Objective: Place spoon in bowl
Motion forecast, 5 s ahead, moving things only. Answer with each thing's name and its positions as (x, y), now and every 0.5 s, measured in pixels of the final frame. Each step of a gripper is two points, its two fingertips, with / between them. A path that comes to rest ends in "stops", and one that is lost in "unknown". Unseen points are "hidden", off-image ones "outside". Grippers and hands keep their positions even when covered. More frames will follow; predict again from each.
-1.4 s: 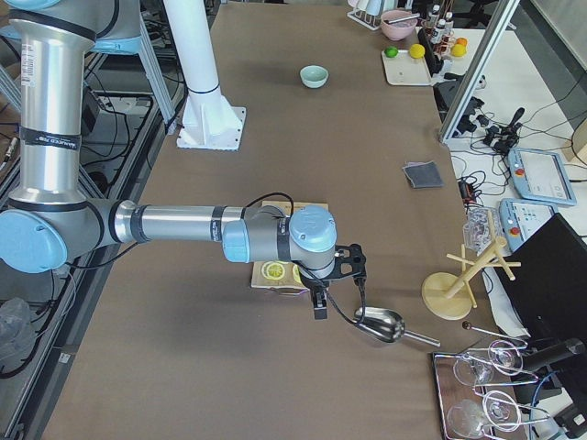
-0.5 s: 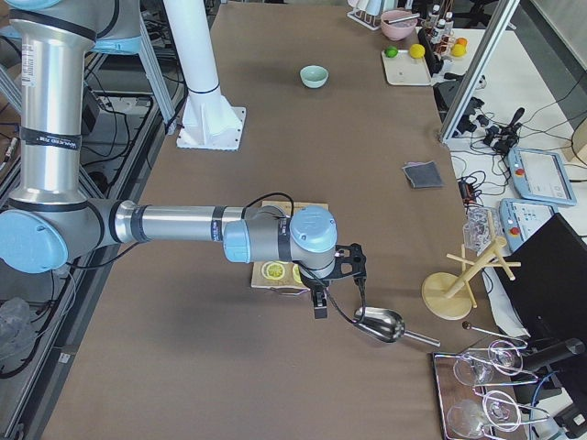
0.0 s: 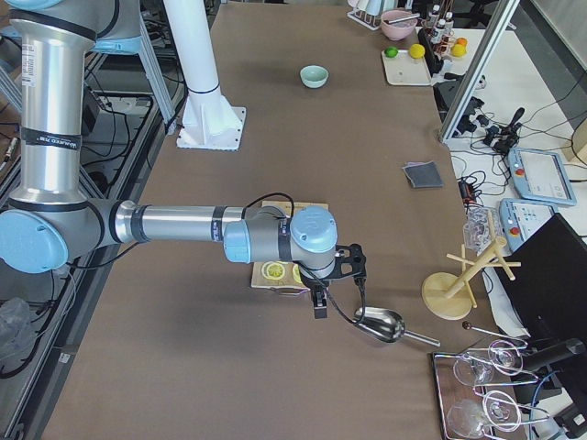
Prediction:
robot's left gripper: outside outside outside outside outside outside (325, 20)/(322, 26) (321, 48)/(318, 55) (316, 66)/(313, 72) (313, 72)/(311, 76) (316, 77)/(315, 77)
robot's right gripper: (317, 278)/(320, 311) (315, 277)/(318, 310) (315, 277)/(318, 310) (314, 272)/(317, 305) (316, 264)/(322, 296) (315, 257)/(322, 288) (313, 247)/(321, 277) (312, 227)/(318, 255) (306, 219)/(312, 245) (305, 218)/(311, 244) (306, 211)/(308, 237)

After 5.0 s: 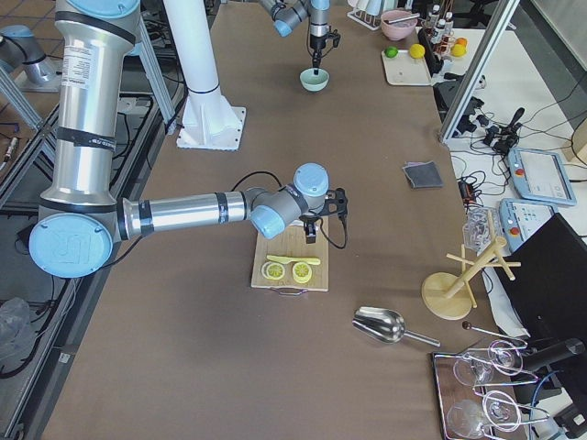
light green bowl: (315, 80) (310, 95) (305, 109) (300, 124) stops
white spoon: (299, 223) (299, 223) (299, 223) (299, 223) (301, 220) (305, 191) (309, 158) (310, 141) (308, 133) stops
robot's left gripper: (315, 76)/(315, 77) (309, 94)/(309, 94) (301, 112)/(301, 112) (299, 118)/(299, 118) (297, 118)/(297, 121) (297, 101)/(297, 111) (307, 72)/(304, 81) (321, 51)/(316, 60) (324, 45)/(319, 54) (328, 40)/(323, 49) (333, 14)/(326, 22)
robot's right gripper: (306, 212)/(309, 238) (301, 211)/(299, 232) (297, 214)/(294, 231) (304, 215)/(300, 229) (304, 220)/(303, 223) (307, 207)/(307, 209) (317, 165)/(317, 167) (309, 126)/(308, 127) (313, 122)/(312, 125) (322, 127)/(316, 143) (327, 180)/(324, 202)

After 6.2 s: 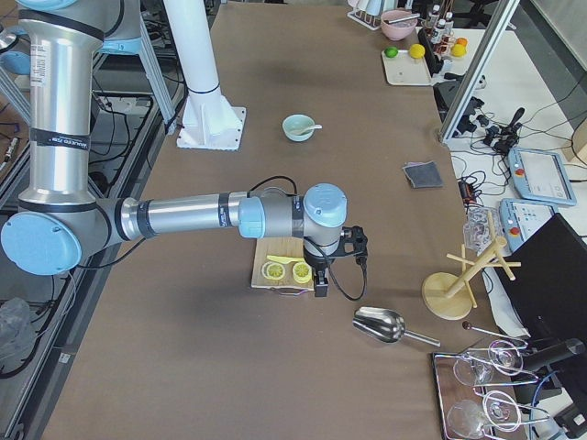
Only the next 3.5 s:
robot's right gripper: (314, 261)/(318, 292) (311, 267)/(314, 299) (313, 264)/(315, 295) (315, 260)/(318, 291) (318, 257)/(322, 288) (318, 255)/(321, 286) (320, 247)/(324, 279) (322, 245)/(326, 276)

